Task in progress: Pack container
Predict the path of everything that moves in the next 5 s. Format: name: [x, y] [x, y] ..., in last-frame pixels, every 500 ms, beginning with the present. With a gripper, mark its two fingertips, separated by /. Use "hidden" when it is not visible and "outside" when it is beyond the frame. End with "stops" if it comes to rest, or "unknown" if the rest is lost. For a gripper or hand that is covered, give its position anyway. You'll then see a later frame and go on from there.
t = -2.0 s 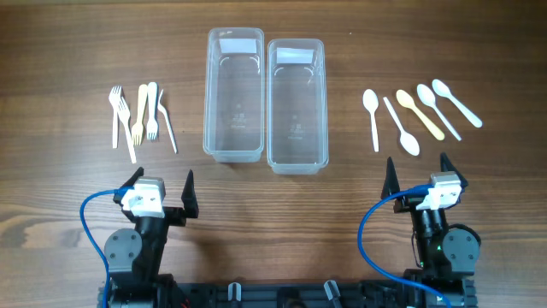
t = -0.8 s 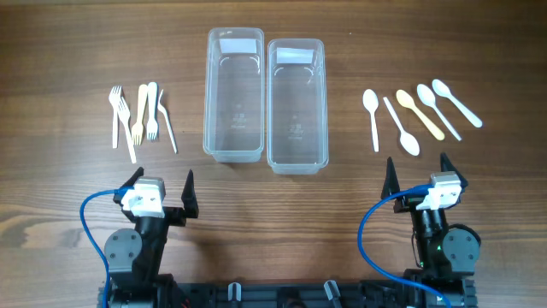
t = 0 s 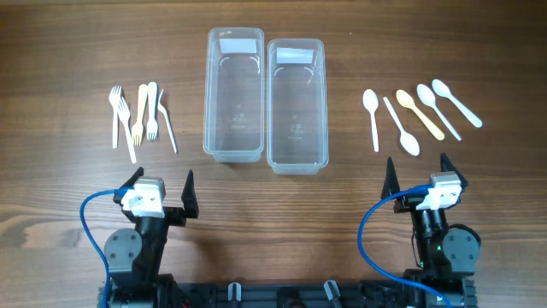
white plastic spoon: [373, 118] [373, 118] [373, 118] [373, 118] [373, 118] [373, 118] [374, 118] [381, 100] [325, 97] [304, 115] [300, 127]
robot's right gripper: [390, 159]/[439, 154] [386, 156]/[430, 146] [389, 74]/[431, 83] [377, 105]/[397, 105] [362, 115]/[382, 113] [363, 121]/[383, 120] [373, 120]/[374, 120] [382, 102]/[383, 102] [315, 95]/[315, 95] [305, 102]/[306, 102] [285, 105]/[316, 103]

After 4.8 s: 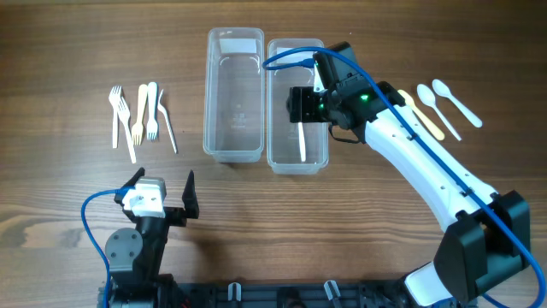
robot's right gripper: [288, 104]/[319, 104] [301, 93]/[336, 92] [364, 94]/[404, 99] [376, 102]/[421, 105] [377, 104]/[423, 106] [377, 104]/[423, 106] [377, 104]/[423, 106] [376, 96]/[423, 97] [410, 106]/[444, 106] [406, 115]/[442, 114] [401, 119]/[437, 119]

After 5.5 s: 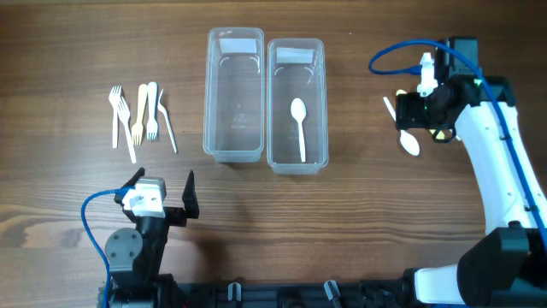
white plastic spoon: [403, 129] [403, 129] [403, 129] [403, 129] [403, 129] [403, 129] [401, 130] [380, 90] [319, 97] [313, 107] [306, 117]
robot's right gripper: [399, 117]/[435, 116] [402, 119]/[438, 121] [404, 97]/[440, 96] [405, 99]/[437, 97] [394, 126]/[419, 124] [391, 127]/[413, 123] [392, 127]/[402, 125] [388, 109]/[389, 109] [315, 94]/[316, 94] [286, 107]/[310, 100] [457, 74]/[497, 75]

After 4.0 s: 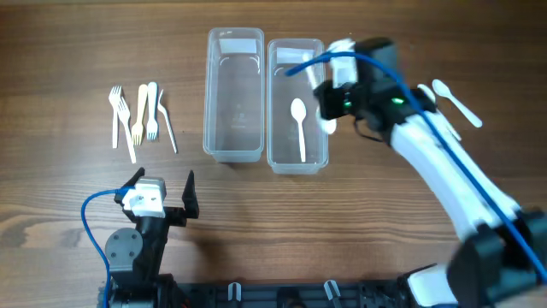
white plastic spoon: [319, 97] [313, 107] [306, 117] [300, 127] [300, 127] [300, 127] [300, 127] [300, 127] [300, 127] [303, 130] [306, 133]
yellow plastic spoon: hidden hidden hidden [420, 114] [419, 114] [417, 115] [397, 115] [346, 78] [315, 84] [289, 102] [279, 122]
robot's right gripper: [315, 94]/[316, 94] [286, 107]/[310, 100] [457, 74]/[497, 75] [436, 98]/[463, 96] [411, 116]/[429, 114] [412, 117]/[422, 116] [393, 116]/[395, 116] [343, 80]/[345, 79] [292, 92]/[294, 91] [292, 96]/[296, 95] [326, 67]/[351, 62]

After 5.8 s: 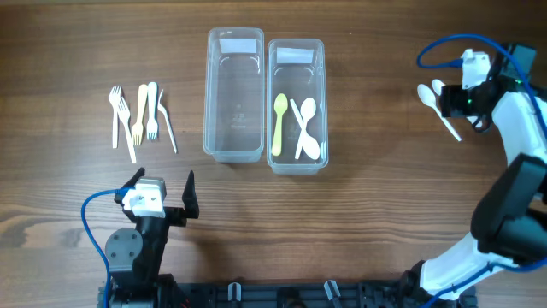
white plastic spoon: [437, 110] [433, 111] [388, 98] [333, 80] [304, 96] [305, 100] [294, 129] [291, 137] stops
robot's right gripper: [441, 101]/[468, 99] [426, 113]/[439, 111] [414, 112]/[414, 112] [338, 67]/[339, 67] [296, 97]/[296, 97] [302, 99]/[303, 99] [296, 98]/[329, 96] [337, 106]/[376, 99] [411, 105]/[457, 104] [427, 96]/[474, 89] [456, 98]/[494, 93]

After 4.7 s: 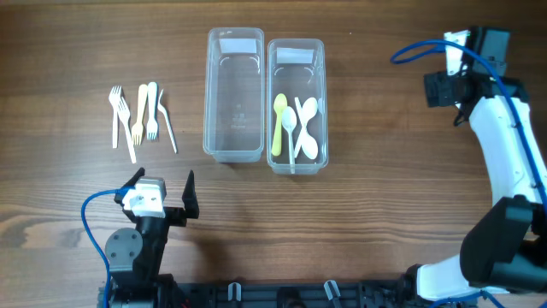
white wide-handled plastic spoon: [456, 103] [456, 103] [453, 104] [445, 109] [443, 111] [453, 104] [424, 104] [402, 85] [406, 95] [409, 101] [346, 93]
robot's right gripper: [437, 86]/[484, 76] [451, 101]/[490, 95] [435, 109]/[469, 99] [411, 111]/[440, 105] [422, 111]/[443, 107] [451, 102]/[452, 102] [421, 102]/[422, 102] [393, 78]/[394, 78] [408, 93]/[408, 93] [407, 98]/[408, 98] [343, 88]/[344, 88]

